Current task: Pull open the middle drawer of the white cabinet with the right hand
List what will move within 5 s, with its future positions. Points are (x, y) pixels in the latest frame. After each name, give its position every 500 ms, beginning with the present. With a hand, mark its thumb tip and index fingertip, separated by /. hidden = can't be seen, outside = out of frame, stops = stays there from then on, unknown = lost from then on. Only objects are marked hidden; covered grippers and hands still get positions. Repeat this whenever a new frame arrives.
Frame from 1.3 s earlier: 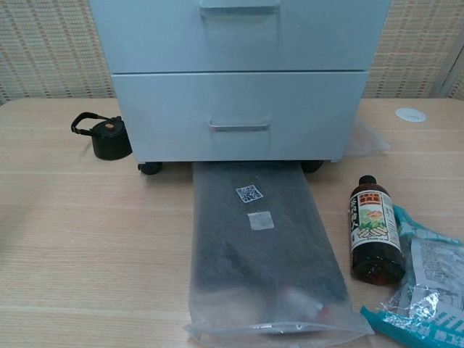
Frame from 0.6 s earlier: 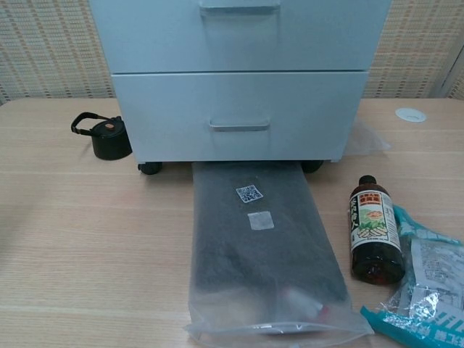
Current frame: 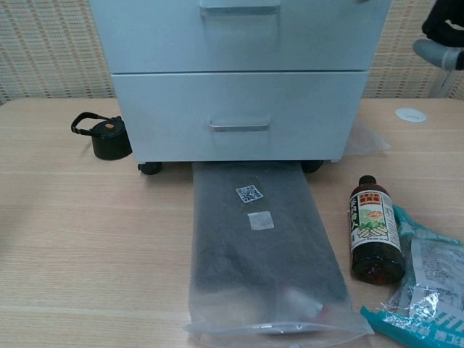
white drawer with handle: (240, 20) (240, 20) (240, 20) (240, 20) (241, 24) (241, 30) (242, 37) (243, 45) (244, 53) (244, 57) (244, 57)
black robot hand: (414, 45)/(359, 1) (319, 14)/(270, 0) (285, 14)/(238, 0) (275, 23)/(236, 7) (275, 35)/(239, 9) (288, 44)/(243, 17) (298, 52)/(246, 25) (307, 58)/(246, 34) (316, 61)/(243, 43) (335, 37)/(247, 16) outside

